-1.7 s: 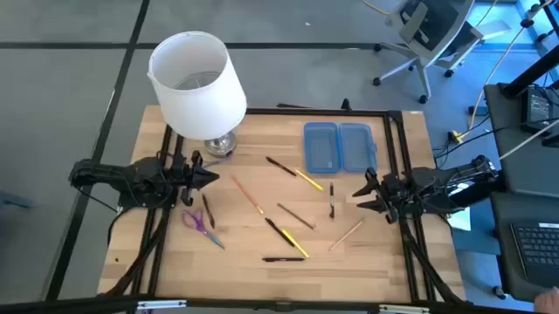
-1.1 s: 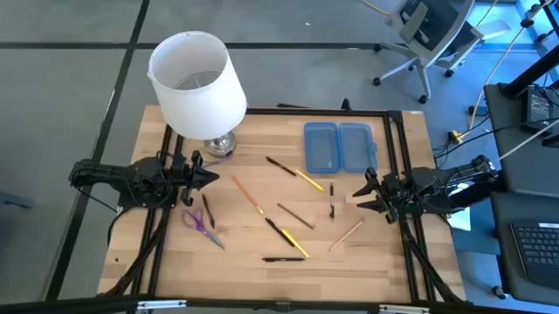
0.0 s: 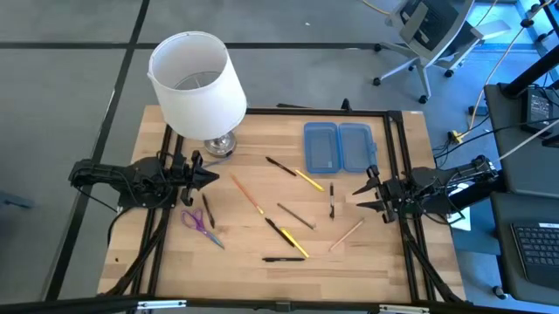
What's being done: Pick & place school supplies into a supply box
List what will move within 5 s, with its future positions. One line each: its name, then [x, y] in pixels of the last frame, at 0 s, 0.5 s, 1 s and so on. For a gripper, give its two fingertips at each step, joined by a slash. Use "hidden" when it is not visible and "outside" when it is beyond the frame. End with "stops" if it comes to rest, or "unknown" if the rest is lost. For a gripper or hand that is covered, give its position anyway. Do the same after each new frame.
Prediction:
robot's left gripper: [220, 176]/[220, 177] [220, 176]/[220, 177] [220, 179]/[220, 179] [215, 200]/[215, 200] [220, 186]/[220, 186] [221, 173]/[221, 174] [221, 175]/[221, 175] [221, 174]/[221, 174] [221, 170]/[221, 170] [217, 158]/[217, 158] [216, 157]/[216, 157]
robot's right gripper: [356, 205]/[352, 195] [355, 196]/[353, 186] [347, 173]/[349, 166] [334, 198]/[340, 195] [330, 202]/[338, 199] [329, 208]/[337, 205] [330, 209]/[337, 206] [334, 208]/[336, 206] [331, 200]/[332, 200] [332, 158]/[334, 157] [330, 156]/[332, 156]

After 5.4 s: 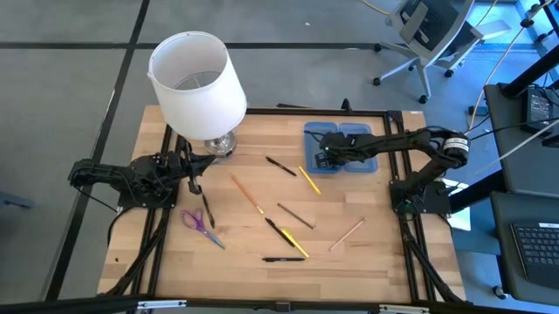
yellow pen: [310, 181] [310, 181] [310, 181] [310, 181] [310, 179] [312, 170] [314, 160] [319, 142] hidden hidden [319, 152]
robot's right gripper: [330, 159]/[333, 159] [327, 156]/[333, 154] [312, 174]/[316, 170] [312, 187]/[317, 183] [314, 192]/[319, 188] [317, 194]/[318, 192] [313, 174]/[316, 172] [321, 155]/[324, 154] [323, 162]/[326, 161] [321, 162]/[328, 159] [291, 154]/[298, 150]

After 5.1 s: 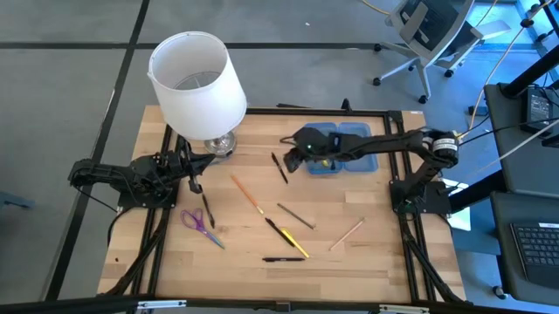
black pen: [279, 168] [279, 168] [278, 169] [277, 169] [277, 168] [279, 164] [321, 153] [323, 149] [323, 151] stops
robot's right gripper: [284, 156]/[290, 152] [281, 174]/[286, 168] [281, 180]/[286, 174] [285, 178]/[286, 177] [285, 178]/[286, 177] [299, 162]/[300, 161] [327, 161]/[328, 160] [327, 158]/[329, 157] [327, 160]/[328, 160] [326, 162]/[330, 160] [333, 185]/[333, 179]

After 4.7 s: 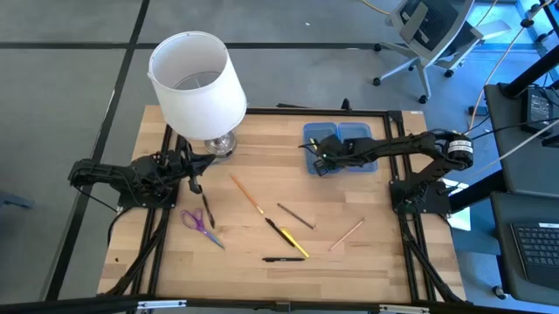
light wooden pencil: [347, 235] [347, 235] [347, 235] [347, 235] [347, 235] [347, 235] hidden hidden hidden [341, 249] [341, 249]
robot's right gripper: [327, 159]/[332, 157] [345, 202]/[343, 197] [350, 228]/[347, 223] [352, 235]/[349, 230] [352, 233]/[349, 228] [352, 234]/[351, 233] [350, 234]/[349, 233] [347, 233]/[347, 232] [343, 228]/[343, 226] [362, 255]/[363, 246] [356, 248]/[358, 237]

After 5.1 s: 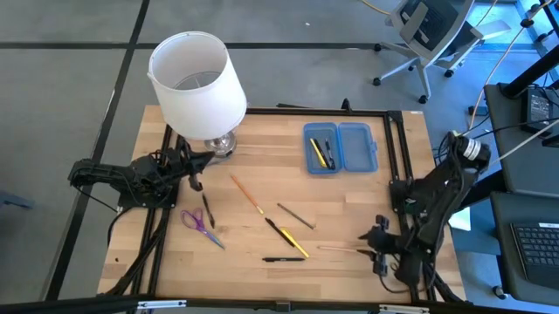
light wooden pencil: [341, 249] [341, 246] [341, 245] [338, 242] [334, 240] [332, 239] [332, 238] [331, 223] [327, 187] [323, 152] [324, 154]
robot's right gripper: [358, 250]/[359, 238] [355, 249]/[356, 238] [351, 249]/[353, 238] [349, 249]/[350, 242] [339, 240]/[340, 237] [337, 238]/[338, 236] [338, 238]/[338, 236] [337, 234]/[337, 233] [332, 195]/[333, 194] [326, 157]/[328, 156] [326, 154]/[327, 153]

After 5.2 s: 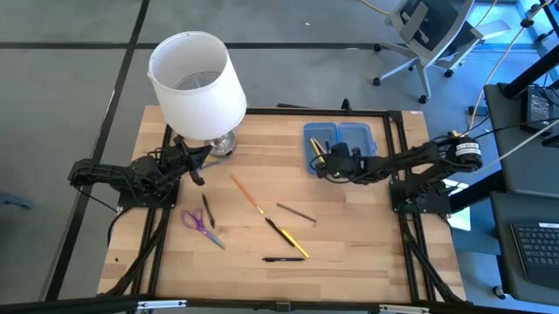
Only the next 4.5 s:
robot's right gripper: [326, 155]/[328, 154] [325, 156]/[328, 155] [317, 165]/[323, 161] [338, 182]/[344, 178] [337, 175]/[344, 172] [331, 177]/[337, 174] [326, 172]/[332, 169] [322, 165]/[328, 162] [321, 168]/[327, 165] [321, 172]/[326, 169]

